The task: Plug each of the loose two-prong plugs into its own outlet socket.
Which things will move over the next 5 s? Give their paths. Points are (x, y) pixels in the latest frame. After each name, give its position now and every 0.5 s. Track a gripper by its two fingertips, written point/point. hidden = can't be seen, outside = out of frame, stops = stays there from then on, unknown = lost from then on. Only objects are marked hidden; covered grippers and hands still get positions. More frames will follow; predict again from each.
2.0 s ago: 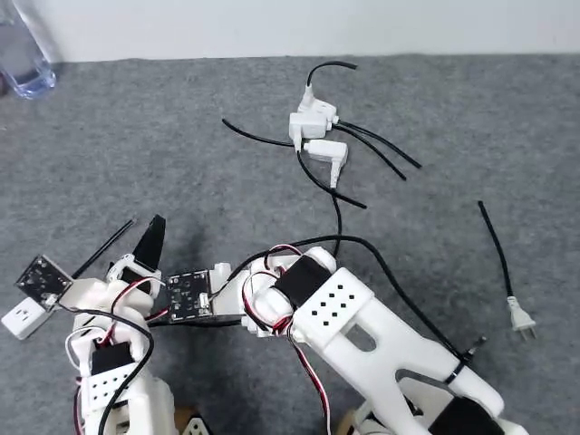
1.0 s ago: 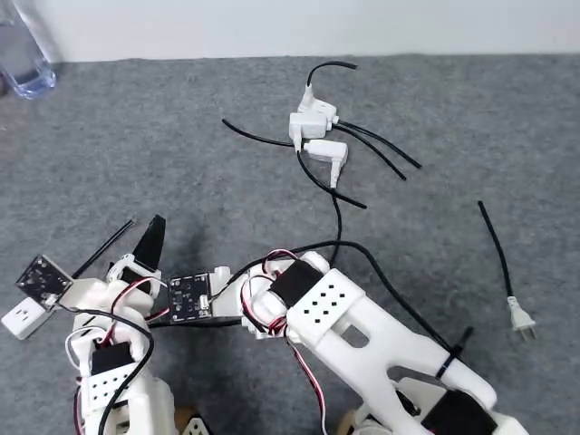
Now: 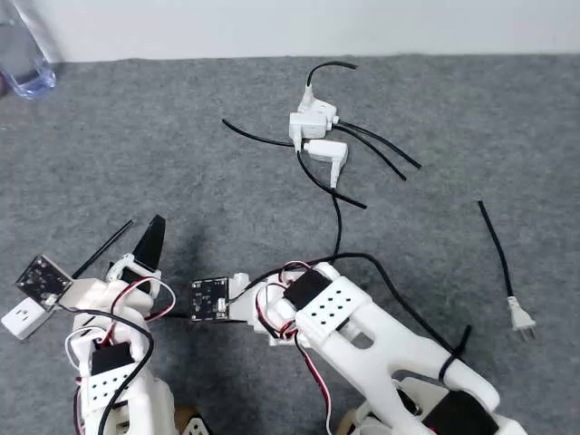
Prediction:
white outlet socket with black cord: (270, 324) (270, 324) (270, 324) (270, 324) (270, 324) (269, 324) (268, 324) (262, 321) (260, 320) (259, 311) (248, 259)
left gripper: (155, 218)/(162, 218) (155, 218)/(162, 218) (155, 218)/(162, 218) (155, 218)/(162, 218) (155, 218)/(162, 218) (155, 218)/(162, 218) (155, 218)/(162, 218) (155, 218)/(162, 218) (144, 220)/(151, 220) (95, 229)/(102, 229) (78, 244)/(85, 244)
right gripper: (287, 329)/(287, 312) (286, 326)/(287, 309) (285, 325)/(287, 307) (285, 325)/(285, 307) (285, 325)/(284, 307) (285, 326)/(283, 308) (284, 326)/(283, 308) (276, 323)/(275, 304) (273, 324)/(271, 304) (271, 317)/(270, 298) (259, 267)/(262, 249)

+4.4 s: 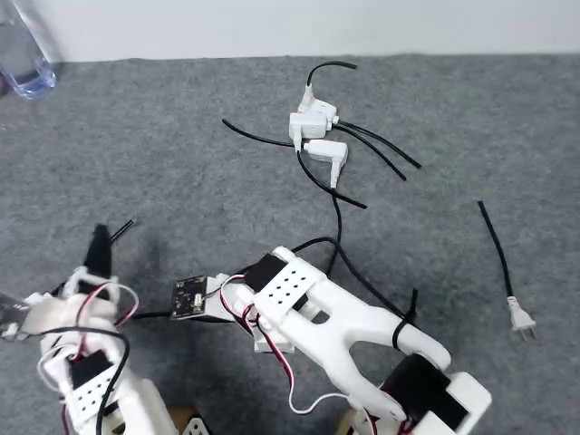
white outlet socket with black cord: (261, 322) (251, 269) (240, 217) (211, 172) (199, 166) (199, 169) stops
left gripper: (98, 227)/(105, 227) (82, 241)/(89, 241) (65, 255)/(72, 256) (55, 264)/(63, 265) (55, 264)/(63, 265) (55, 264)/(63, 265) (57, 263)/(64, 264) (62, 259)/(70, 261) (68, 262)/(78, 263) (70, 278)/(91, 281) (41, 296)/(69, 317)
right gripper: (274, 327)/(271, 308) (262, 277)/(264, 259) (250, 227)/(256, 210) (220, 184)/(230, 166) (203, 175)/(224, 152) (203, 176)/(227, 151) (209, 172)/(233, 148) (234, 160)/(258, 137) (267, 217)/(291, 197) (310, 280)/(334, 264) (318, 296)/(341, 278)

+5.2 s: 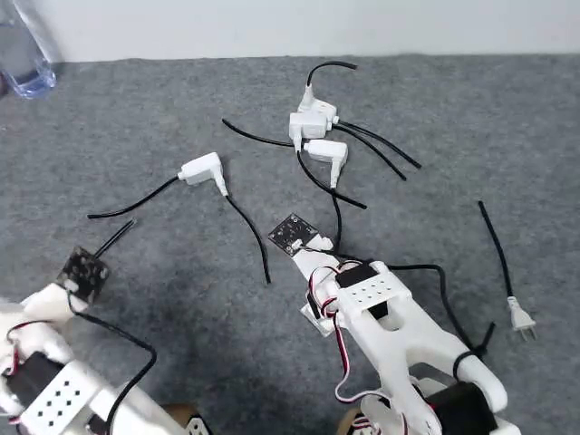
white outlet socket with black cord: (40, 305) (40, 305) (40, 305) (41, 299) (43, 302) (39, 299) (47, 305) (104, 301) (187, 276) (240, 281) (254, 311)
left gripper: (29, 304)/(60, 332) (25, 302)/(53, 329) (23, 301)/(46, 324) (21, 298)/(43, 318) (20, 300)/(42, 320) (19, 298)/(41, 318) (25, 302)/(46, 323) (83, 292)/(95, 317) (169, 266)/(175, 292) (223, 271)/(229, 297) (237, 300)/(242, 325)
right gripper: (321, 303)/(344, 284) (321, 303)/(344, 284) (321, 303)/(344, 284) (321, 303)/(344, 284) (320, 304)/(343, 284) (320, 304)/(343, 284) (320, 304)/(343, 284) (337, 294)/(364, 278) (379, 273)/(410, 266) (402, 262)/(434, 258) (407, 261)/(440, 258)

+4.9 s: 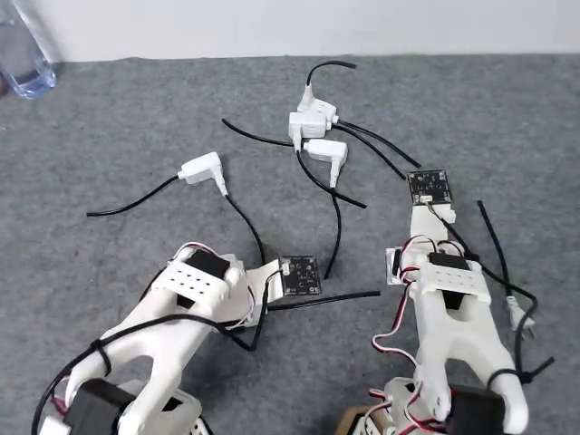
white outlet socket with black cord: (254, 311) (256, 311) (256, 312) (256, 310) (254, 305) (253, 300) (251, 293) (251, 287) (253, 290) stops
left gripper: (237, 300)/(242, 325) (237, 300)/(242, 325) (236, 303)/(243, 328) (237, 300)/(242, 326) (237, 294)/(240, 320) (237, 288)/(237, 314) (240, 279)/(235, 306) (243, 271)/(234, 300) (242, 273)/(233, 311) (235, 270)/(231, 318) (211, 247)/(230, 274)
right gripper: (407, 261)/(440, 258) (407, 261)/(440, 258) (403, 260)/(436, 257) (404, 260)/(437, 257) (404, 260)/(437, 257) (404, 260)/(437, 257) (404, 260)/(437, 257) (404, 260)/(436, 257) (401, 261)/(435, 257) (400, 261)/(434, 256) (394, 260)/(429, 255)

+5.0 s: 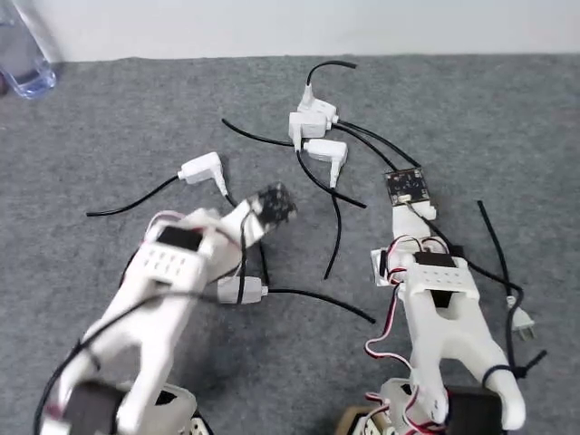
white outlet socket with black cord: (254, 292) (254, 292) (252, 305) (251, 316) (251, 333) stops
left gripper: (211, 247)/(230, 274) (228, 262)/(241, 271) (231, 283)/(242, 290) (233, 301)/(243, 306) (231, 321)/(241, 327) (230, 316)/(240, 323) (181, 262)/(193, 266) (104, 250)/(118, 248) (81, 274)/(95, 269) (87, 284)/(101, 279) (90, 284)/(103, 279)
right gripper: (394, 260)/(429, 255) (394, 259)/(429, 254) (394, 259)/(429, 254) (394, 259)/(429, 254) (394, 259)/(429, 254) (394, 259)/(429, 254) (392, 259)/(426, 253) (398, 258)/(434, 252) (437, 260)/(474, 255) (483, 278)/(518, 274) (498, 304)/(528, 300)

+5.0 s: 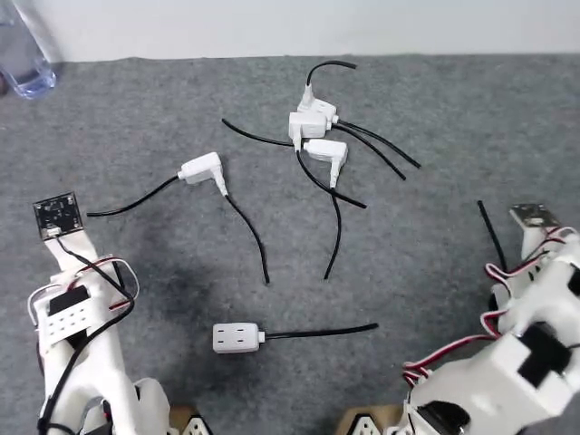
white two-prong plug with black cord: (509, 286) (507, 285) hidden hidden hidden (439, 268) stops
right gripper: (498, 304)/(528, 300) (503, 303)/(520, 299) (483, 300)/(498, 304) (462, 293)/(475, 303) (438, 282)/(451, 294) (414, 270)/(426, 285) (409, 224)/(430, 231) (460, 232)/(479, 224) (520, 263)/(530, 241) (486, 282)/(484, 260) (447, 285)/(439, 262)

